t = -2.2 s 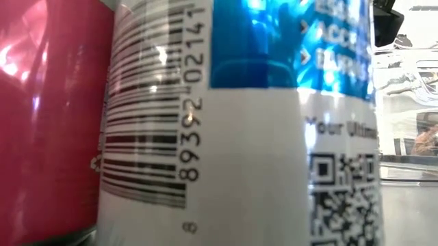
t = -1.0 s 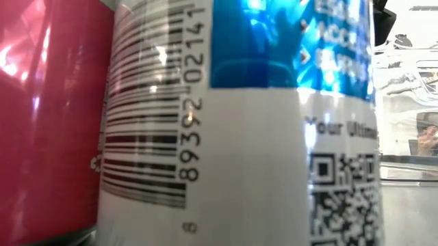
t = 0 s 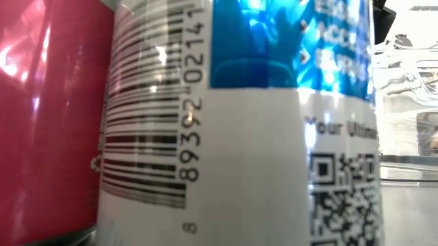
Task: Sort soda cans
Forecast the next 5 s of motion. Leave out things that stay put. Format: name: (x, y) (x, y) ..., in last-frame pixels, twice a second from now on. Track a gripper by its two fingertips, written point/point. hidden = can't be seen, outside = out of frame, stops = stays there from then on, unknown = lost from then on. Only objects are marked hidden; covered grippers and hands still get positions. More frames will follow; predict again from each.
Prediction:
robot's left gripper: (136, 90)/(127, 83) (123, 60)/(124, 49) (86, 20)/outside outside outside outside outside outside outside outside outside
robot's right gripper: outside/(314, 7) outside/(319, 0) outside outside outside outside outside outside outside stops

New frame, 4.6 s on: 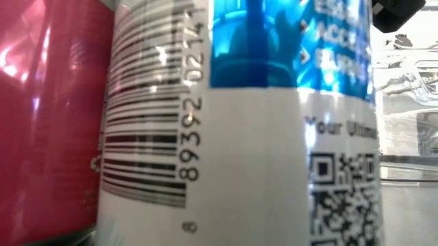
robot's left gripper: outside outside outside outside outside outside outside (202, 37)/(206, 9) (210, 80)/(212, 64) (205, 109)/(207, 102) (212, 118)/(212, 114)
robot's right gripper: outside outside outside outside outside outside outside outside/(323, 1) stops

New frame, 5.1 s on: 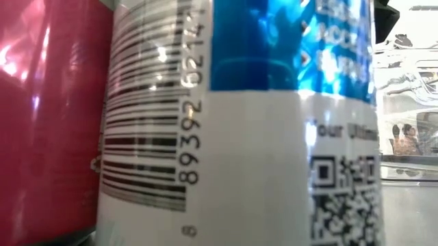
robot's left gripper: (212, 120)/(212, 116) (213, 120)/(215, 117) (213, 120)/(215, 116) (200, 103)/(201, 96) (190, 44)/(192, 24) outside outside (169, 3)/outside outside (126, 18)/outside (129, 23)/outside
robot's right gripper: outside/(324, 1) outside/(324, 1) outside/(324, 1) outside/(324, 0) outside outside outside/(328, 8) outside outside outside outside

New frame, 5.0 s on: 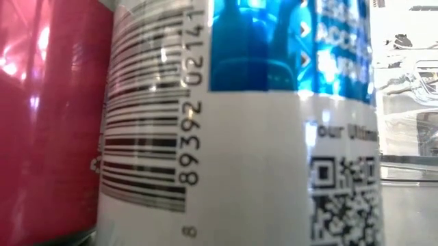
pink and white Spindrift can: hidden hidden hidden hidden hidden hidden hidden (396, 11) (377, 67) (368, 109) (364, 126)
robot's left gripper: (129, 23)/outside (133, 16)/outside (134, 14)/outside (135, 11)/outside (135, 11)/outside (135, 12)/outside (135, 12)/outside (135, 12)/outside stops
robot's right gripper: outside outside outside outside outside outside outside (397, 4)/(392, 29) (366, 69)/(363, 82) (365, 112)/(369, 117) (363, 133)/(366, 133)

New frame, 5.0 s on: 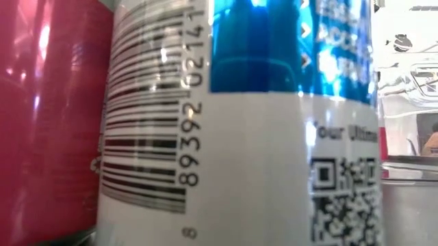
robot's right gripper: (363, 133)/(366, 133) (364, 133)/(367, 133) (365, 133)/(367, 133) (358, 106)/(359, 110) (325, 18)/(331, 40) outside/(353, 9) outside/(340, 19) outside/(326, 9) outside stops

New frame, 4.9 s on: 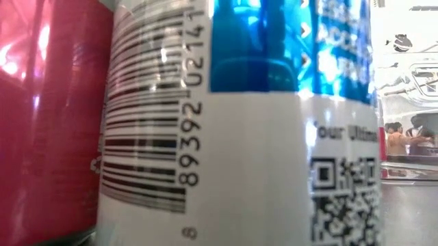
white and blue can: (241, 123) (241, 123) (241, 123) (241, 123) (241, 123) (242, 123) (242, 123) (242, 123) (243, 120) (244, 110) (289, 41)
robot's left gripper: (140, 15)/outside (144, 3)/outside outside outside outside outside outside outside outside outside outside
robot's right gripper: outside outside outside/(372, 27) outside outside outside outside outside outside outside outside

